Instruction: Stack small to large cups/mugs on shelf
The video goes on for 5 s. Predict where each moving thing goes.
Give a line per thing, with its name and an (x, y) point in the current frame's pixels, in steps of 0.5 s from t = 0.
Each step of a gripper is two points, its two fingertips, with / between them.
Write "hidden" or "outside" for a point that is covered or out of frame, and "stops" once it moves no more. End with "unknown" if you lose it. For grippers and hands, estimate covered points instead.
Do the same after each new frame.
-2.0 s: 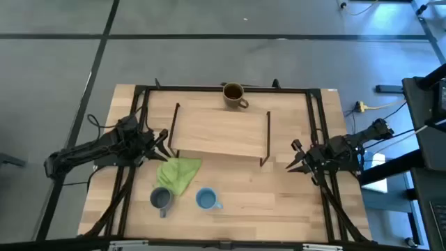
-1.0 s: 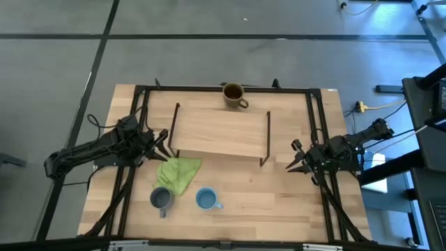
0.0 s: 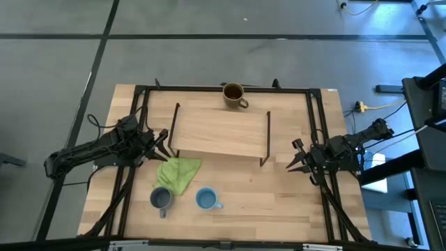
robot's right gripper: (288, 171)/(286, 169) (288, 171)/(287, 168) (288, 171)/(287, 168) (288, 171)/(287, 168) (290, 150)/(289, 147) (290, 129)/(290, 126) (263, 94)/(265, 92) (251, 77)/(253, 75) (245, 77)/(250, 73) (241, 84)/(246, 81) (239, 90)/(244, 88)

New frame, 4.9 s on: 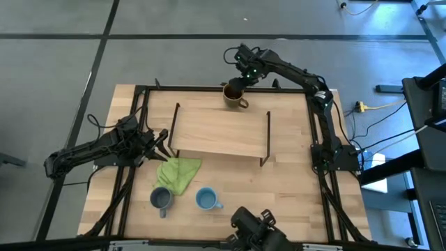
olive brown mug: (234, 96) (234, 96) (234, 96) (234, 96) (232, 94) (230, 91) (231, 88) (236, 83) (240, 87) (240, 106) (238, 119)
robot's right gripper: (239, 89)/(245, 87) (239, 92)/(245, 89) (239, 93)/(245, 91) (238, 95)/(242, 93) (239, 94)/(241, 93) (238, 94)/(240, 93) (238, 84)/(240, 84) (245, 79)/(247, 78) (249, 80)/(251, 79) (245, 101)/(246, 100) (245, 115)/(247, 114)

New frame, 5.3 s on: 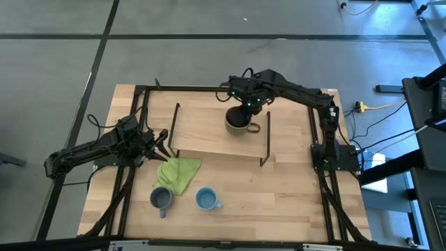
robot's left gripper: (171, 158)/(168, 161) (171, 158)/(168, 161) (171, 158)/(168, 161) (171, 158)/(168, 161) (171, 158)/(168, 161) (174, 151)/(172, 155) (153, 145)/(149, 148) (177, 128)/(174, 131) (191, 104)/(189, 108) (214, 94)/(214, 97) (215, 95)/(216, 98)
robot's right gripper: (245, 117)/(247, 116) (245, 120)/(247, 118) (243, 120)/(248, 117) (246, 108)/(251, 105) (253, 88)/(258, 84) (254, 83)/(259, 78) (255, 79)/(261, 76) (261, 79)/(267, 75) (261, 81)/(266, 77) (271, 68)/(277, 64) (276, 77)/(282, 74)

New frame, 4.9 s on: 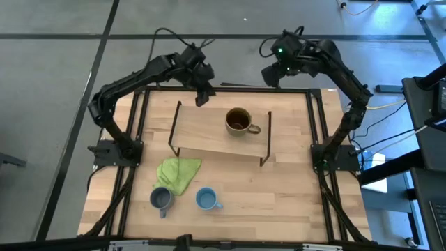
robot's left gripper: (215, 91)/(215, 95) (218, 95)/(218, 98) (219, 101)/(219, 104) (219, 109)/(219, 110) (223, 112)/(223, 112) (227, 114)/(227, 114) (233, 114)/(233, 114) (235, 118)/(235, 118) (235, 116)/(235, 116) (226, 108)/(226, 108) (224, 116)/(224, 116)
robot's right gripper: (275, 69)/(281, 66) (285, 104)/(290, 103) (275, 116)/(276, 115) (268, 117)/(268, 117) (259, 120)/(259, 120) (258, 126)/(259, 126) (258, 131)/(258, 131) (257, 134)/(257, 134) (253, 138)/(253, 138) (259, 132)/(259, 132) (262, 129)/(262, 129)

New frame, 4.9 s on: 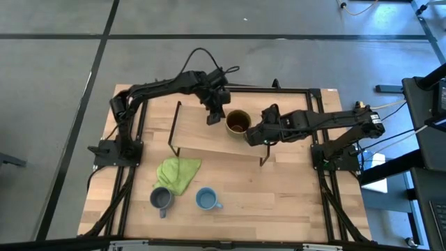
olive brown mug: (239, 125) (240, 126) (241, 127) (242, 128) (242, 128) (244, 128) (245, 129) stops
robot's left gripper: (225, 117)/(225, 117) (227, 118)/(227, 118) (231, 120)/(231, 120) (230, 127)/(230, 127) (233, 125)/(233, 125) (234, 127)/(234, 127) (234, 129)/(234, 129) (235, 128)/(235, 128) (236, 129)/(236, 129) (238, 127)/(238, 127) (240, 126)/(240, 126)
robot's right gripper: (262, 130)/(262, 130) (264, 125)/(265, 124) (258, 126)/(258, 126) (262, 127)/(263, 127) (265, 130)/(266, 130) (263, 133)/(263, 133) (265, 132)/(265, 132) (261, 132)/(261, 132) (258, 133)/(258, 133) (257, 138)/(257, 138) (257, 140)/(257, 140)

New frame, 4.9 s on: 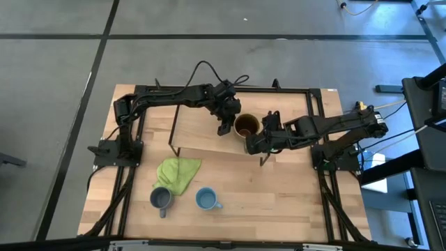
robot's left gripper: (240, 126)/(240, 126) (238, 121)/(238, 121) (234, 126)/(234, 126) (235, 126)/(235, 126) (238, 124)/(238, 124) (240, 123)/(240, 123) (239, 122)/(239, 122) (230, 121)/(230, 121) (216, 126)/(216, 126) (221, 130)/(221, 130) (226, 130)/(226, 130)
robot's right gripper: (257, 140)/(257, 140) (257, 140)/(257, 140) (264, 138)/(265, 138) (264, 134)/(265, 134) (262, 133)/(262, 133) (260, 133)/(260, 133) (261, 133)/(261, 133) (268, 128)/(268, 128) (277, 115)/(283, 114) stops

